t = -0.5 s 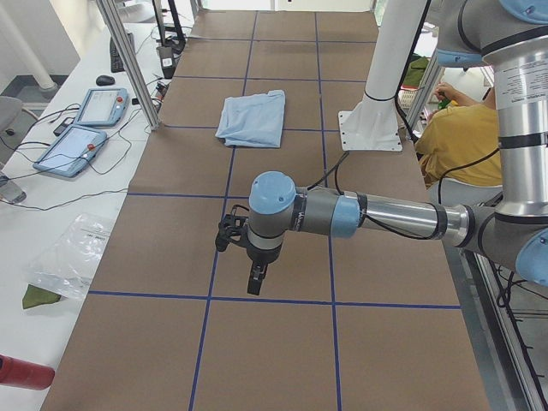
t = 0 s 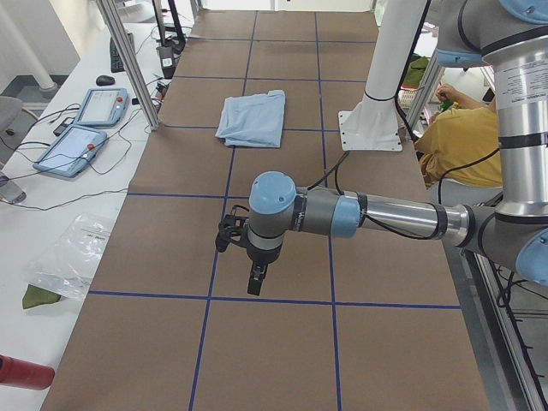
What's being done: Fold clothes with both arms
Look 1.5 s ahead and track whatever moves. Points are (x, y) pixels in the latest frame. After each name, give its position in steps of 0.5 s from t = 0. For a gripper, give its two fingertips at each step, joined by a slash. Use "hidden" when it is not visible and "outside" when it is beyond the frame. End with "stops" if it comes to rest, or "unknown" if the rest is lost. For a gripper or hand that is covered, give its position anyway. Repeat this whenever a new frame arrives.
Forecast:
robot's left gripper: (255, 291)/(263, 261) (258, 295)/(266, 265) (265, 301)/(272, 270) (271, 305)/(276, 273)

